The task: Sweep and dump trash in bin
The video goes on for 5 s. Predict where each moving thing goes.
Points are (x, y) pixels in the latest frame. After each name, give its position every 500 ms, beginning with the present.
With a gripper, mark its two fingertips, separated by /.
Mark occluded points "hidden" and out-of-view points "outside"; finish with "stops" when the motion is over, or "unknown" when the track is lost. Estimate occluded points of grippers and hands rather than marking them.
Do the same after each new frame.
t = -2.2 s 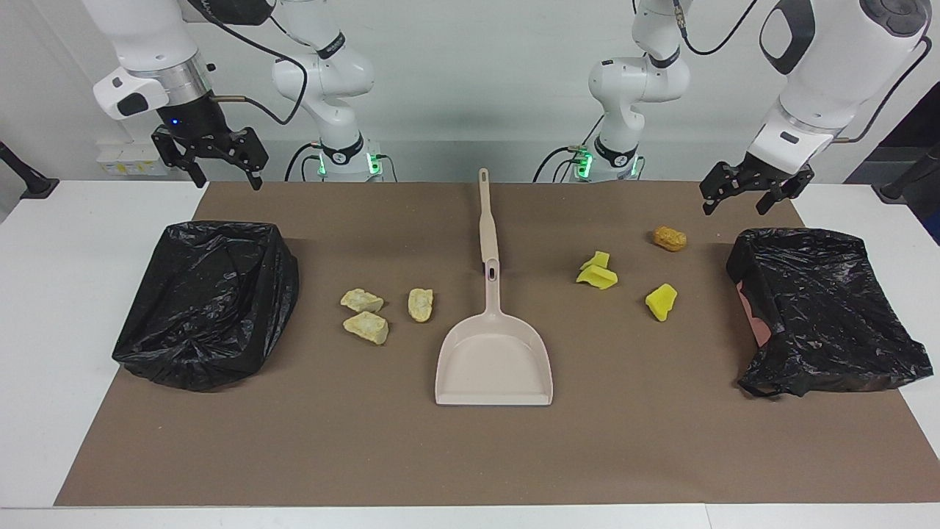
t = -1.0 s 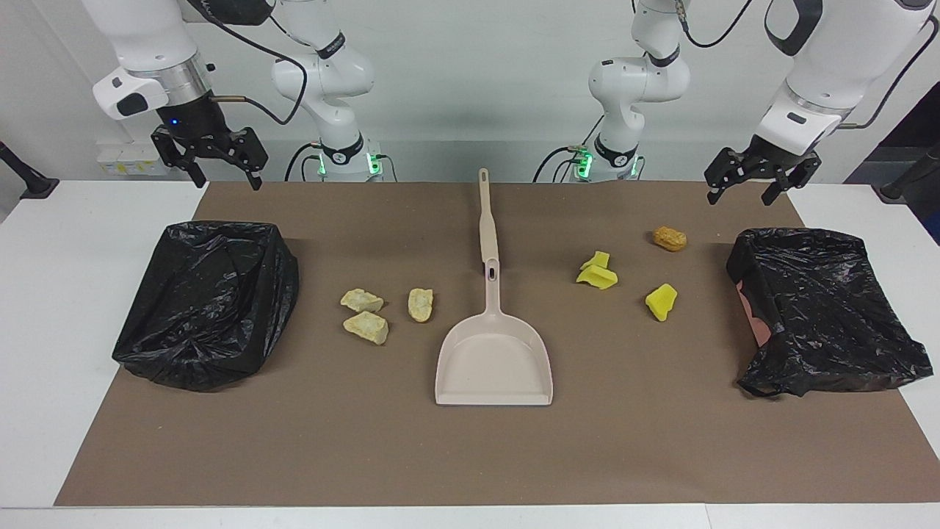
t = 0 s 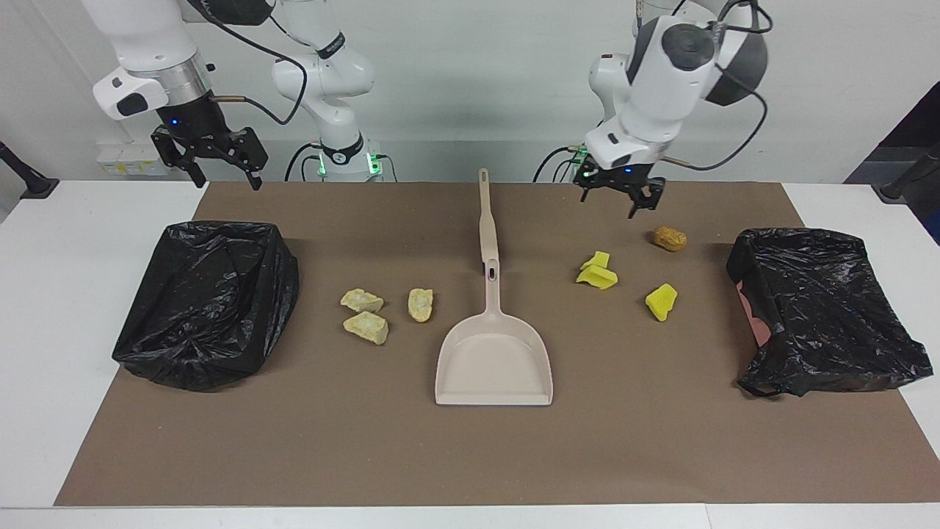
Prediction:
beige hand brush: (488, 222) (488, 222) (488, 222) (488, 222) (485, 224) (495, 232) (540, 235) (600, 229) (660, 224) (677, 219) (666, 223)
robot's left gripper: (589, 201)/(633, 215) (530, 198)/(566, 216) (477, 196)/(510, 208) (462, 197)/(495, 205) (475, 205)/(487, 207) (493, 209)/(503, 209) (537, 216)/(547, 215) (601, 218)/(611, 214) (639, 201)/(648, 196) (660, 188)/(668, 183) (645, 205)/(653, 200)
robot's right gripper: (204, 185)/(256, 187) (204, 185)/(256, 187) (204, 184)/(256, 186) (204, 183)/(256, 186) (205, 184)/(256, 186) (212, 184)/(264, 185) (278, 195)/(328, 193) (359, 231)/(404, 229) (441, 269)/(482, 270) (467, 281)/(507, 282) (477, 285)/(500, 285)

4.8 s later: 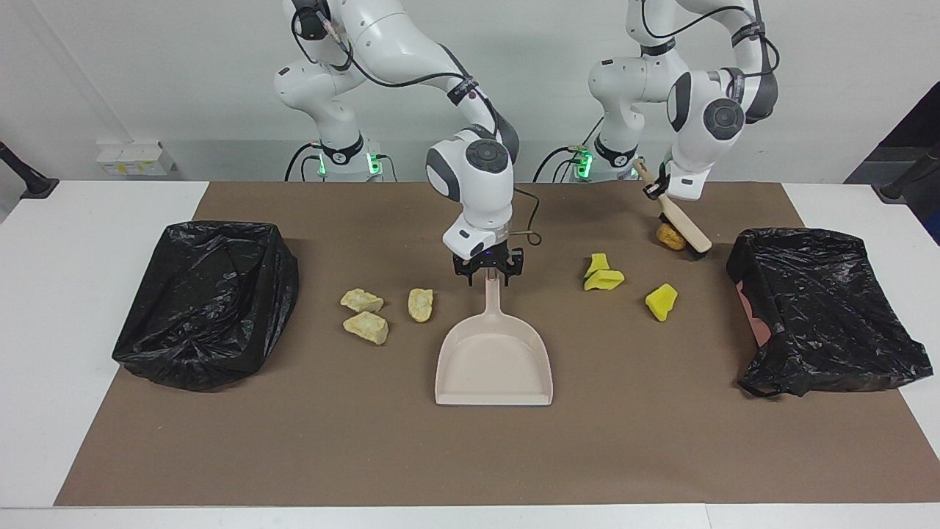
beige dustpan: (493, 353) (493, 351) (501, 354) (502, 357) (502, 360) (503, 360) (509, 356) (520, 342) (514, 307) (507, 276) (507, 276)
beige hand brush: (677, 216) (644, 236) (620, 253) (653, 262) (687, 272) (685, 283) (658, 266) (648, 260) (633, 256) (617, 252) (581, 245)
yellow and green sponge piece: (602, 273) (601, 274) (583, 282) (583, 282) (583, 282) (583, 282) (583, 282) (583, 282) (574, 281) (564, 279) (533, 277)
yellow sponge piece: (661, 301) (661, 301) (661, 301) (661, 301) (661, 301) (659, 300) (642, 290) (633, 285) (620, 282) (607, 279) (569, 273)
orange-brown lump: (670, 237) (636, 256) (605, 278) (607, 278) (608, 279) (608, 279) (608, 279) (607, 279) (597, 276) (586, 273) (552, 265)
robot's left gripper: (653, 198)/(661, 193) (620, 216)/(629, 212) (599, 230)/(609, 227) (639, 230)/(650, 229) (677, 248)/(688, 248) (673, 258)/(683, 259) (643, 240)/(653, 240) (631, 236)/(641, 235) (607, 230)/(617, 229) (600, 227)/(609, 226) (557, 220)/(567, 221)
robot's right gripper: (472, 283)/(506, 283) (485, 286)/(495, 285) (470, 274)/(473, 273) (459, 270)/(469, 267) (457, 281)/(483, 272) (455, 296)/(486, 286) (468, 297)/(481, 292) (461, 282)/(471, 273) (439, 265)/(443, 254) (445, 260)/(448, 249) (446, 262)/(449, 250)

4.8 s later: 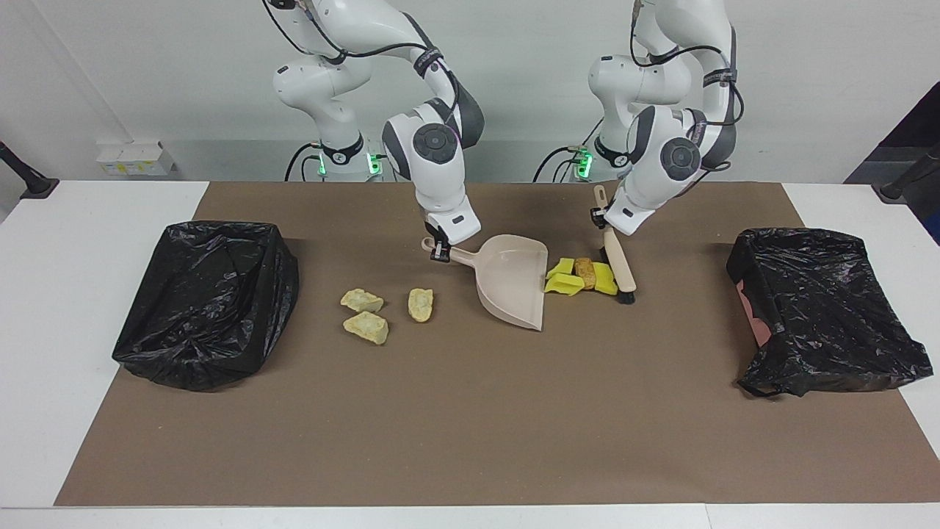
beige dustpan: (507, 276) (507, 276) (505, 279) (501, 282) (496, 284) (499, 281) (499, 281) (499, 281) (474, 285) (397, 286) (267, 276)
beige hand brush: (615, 251) (544, 239) (566, 244) (584, 249) (573, 249) (541, 246) (530, 245) (559, 253) (563, 242) (543, 226) (526, 219)
yellow and green sponge piece: (562, 278) (501, 276) (495, 280) (491, 283) (487, 284) (490, 281) (489, 281) (491, 283) (460, 285) (378, 284) (248, 273)
yellow sponge piece: (605, 278) (530, 268) (540, 277) (550, 286) (545, 288) (531, 286) (516, 288) (521, 289) (495, 295) (417, 297) (292, 285)
orange-brown lump: (585, 272) (516, 257) (511, 258) (508, 261) (505, 262) (506, 260) (503, 260) (504, 260) (481, 264) (410, 264) (289, 254)
robot's left gripper: (582, 223)/(592, 223) (530, 213)/(540, 215) (550, 219)/(560, 220) (575, 218)/(585, 218) (569, 226)/(579, 226) (523, 218)/(532, 220) (514, 219)/(524, 220) (548, 228)/(557, 228) (557, 219)/(567, 219) (521, 194)/(530, 193) (511, 197)/(521, 196)
robot's right gripper: (445, 261)/(448, 250) (447, 261)/(450, 250) (447, 261)/(450, 250) (437, 264)/(442, 253) (434, 264)/(438, 253) (440, 262)/(443, 251) (440, 262)/(443, 251) (440, 262)/(443, 251) (414, 261)/(420, 250) (335, 248)/(345, 237) (197, 235)/(209, 224)

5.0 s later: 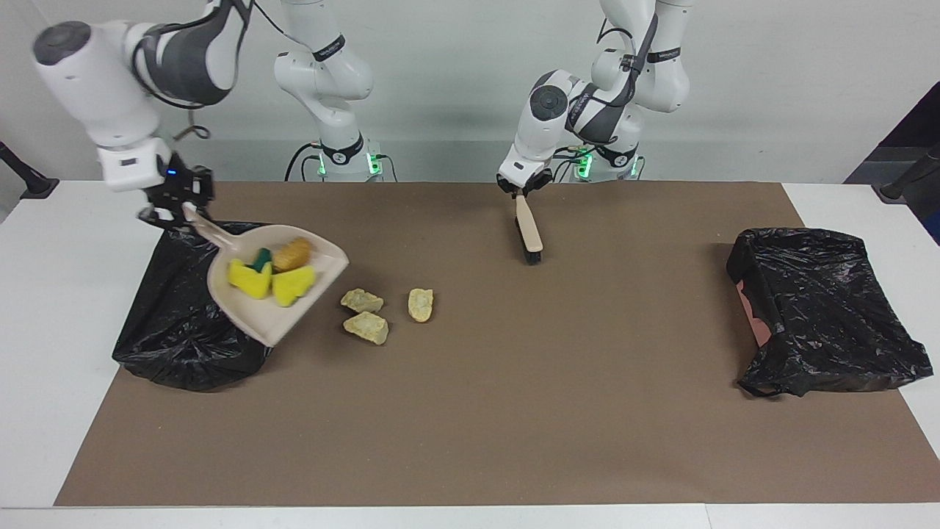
beige dustpan: (269, 276) (179, 256) (173, 254) (142, 245) (116, 235) (136, 229) (201, 244) (283, 271) (358, 300) (460, 339) (497, 348)
yellow and green sponge piece: (250, 273) (160, 253) (156, 251) (162, 247) (176, 241) (192, 235) (190, 239) (200, 238) stops
yellow sponge piece: (294, 285) (210, 258) (204, 256) (210, 266) (214, 273) (214, 273) hidden (214, 273) stops
orange-brown lump: (291, 254) (204, 236) (200, 234) (205, 245) (209, 253) (209, 253) hidden (204, 254) stops
robot's left gripper: (511, 197)/(521, 196) (506, 203)/(535, 198) (530, 238)/(565, 233) (599, 272)/(639, 272) (673, 268)/(717, 269) (718, 232)/(764, 230) (721, 198)/(768, 196) (717, 190)/(765, 190) (717, 190)/(766, 192) (715, 191)/(764, 193) (711, 196)/(760, 199)
robot's right gripper: (201, 235)/(213, 224) (83, 213)/(95, 202) (63, 221)/(69, 208) (52, 229)/(50, 215) (31, 216)/(27, 201) (54, 207)/(51, 193) (98, 193)/(102, 179) (208, 211)/(220, 202) (332, 234)/(346, 230) (449, 267)/(463, 266) (519, 296)/(533, 295)

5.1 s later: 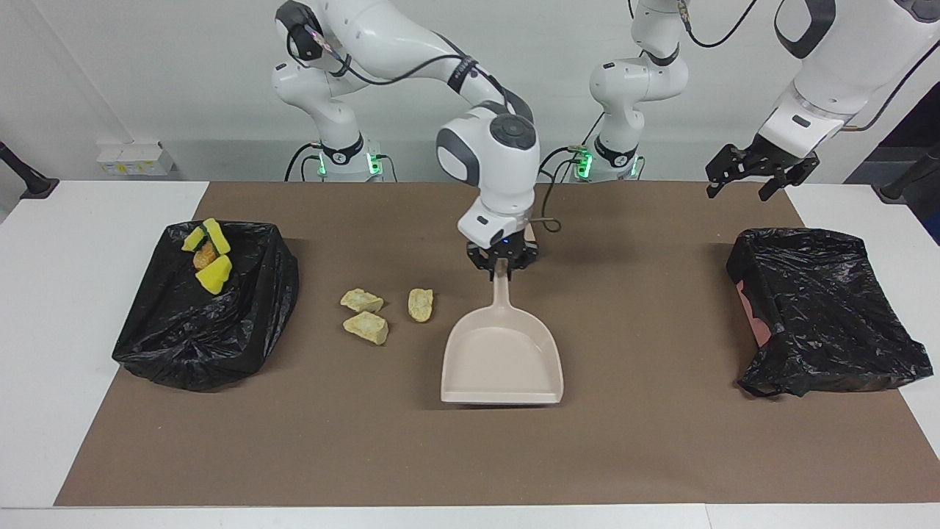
beige dustpan: (502, 350) (534, 370) (536, 372) (536, 372) (536, 372) (536, 372) (548, 381) (579, 378) (599, 360) (582, 330) (533, 304)
beige hand brush: (521, 217) hidden (521, 217) (521, 217) (521, 217) (521, 217) (520, 219) (485, 226) (414, 257) (341, 291) (333, 302)
robot's left gripper: (711, 196)/(759, 199) (702, 201)/(751, 205) (663, 239)/(710, 246) (609, 286)/(653, 295) (534, 293)/(576, 299) (522, 309)/(548, 310) (539, 315)/(552, 316) (594, 319)/(608, 324) (649, 309)/(660, 319) (643, 301)/(649, 314) (577, 278)/(580, 290)
robot's right gripper: (522, 299)/(536, 298) (524, 301)/(543, 300) (500, 258)/(541, 255) (497, 199)/(533, 194) (494, 196)/(527, 191) (500, 197)/(519, 194) (505, 199)/(514, 197) (488, 200)/(497, 199) (410, 228)/(420, 229) (315, 265)/(326, 265) (333, 271)/(343, 270)

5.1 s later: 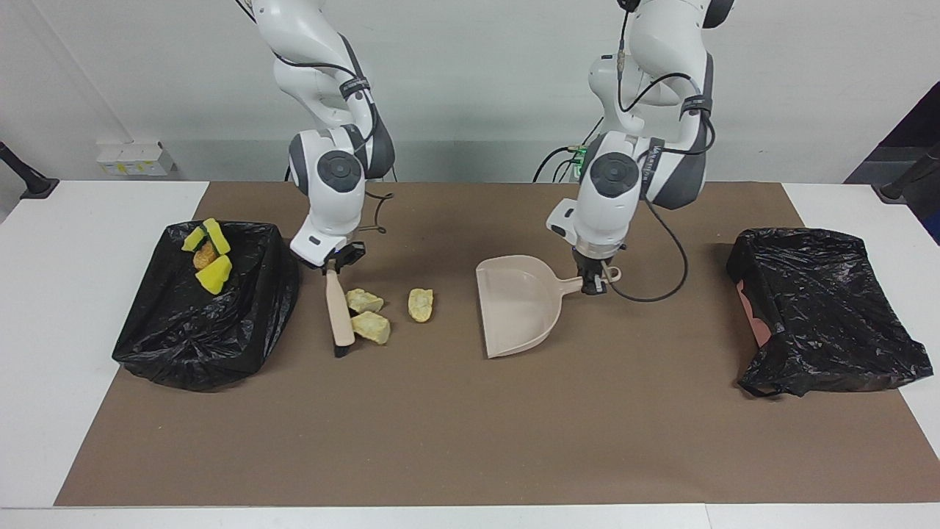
beige dustpan: (524, 301) (504, 300) (502, 303) (518, 313) (559, 321) (629, 314) (693, 292) (760, 277) (843, 271) (903, 268) (911, 264)
beige hand brush: (338, 303) (412, 286) (458, 276) (458, 260) (473, 235) (493, 215) stops
pale yellow chunk: (364, 300) (437, 286) (486, 278) (511, 290) (558, 299) (627, 292) (691, 270) (754, 258) (817, 253) (822, 260) (781, 273)
pale yellow chunk: (370, 328) (438, 326) (485, 325) (510, 335) (556, 344) (625, 339) (687, 317) (755, 302) (826, 300) (834, 310) (797, 307)
pale yellow chunk: (420, 304) (454, 304) (499, 304) (523, 315) (570, 324) (640, 319) (703, 298) (770, 283) (841, 276) (863, 281) (856, 312)
robot's left gripper: (571, 276)/(575, 288) (557, 274)/(562, 285) (550, 276)/(555, 287) (577, 289)/(583, 300) (640, 302)/(646, 314) (691, 292)/(697, 306) (778, 272)/(783, 286) (885, 244)/(894, 257) outside outside outside
robot's right gripper: (341, 270)/(351, 269) (403, 260)/(413, 258) (459, 246)/(468, 244) (450, 221)/(461, 219) (472, 188)/(483, 187) (486, 191)/(496, 190) (487, 198)/(497, 197) (480, 211)/(510, 209) (453, 240)/(492, 240) (392, 272)/(435, 271) (322, 282)/(369, 284)

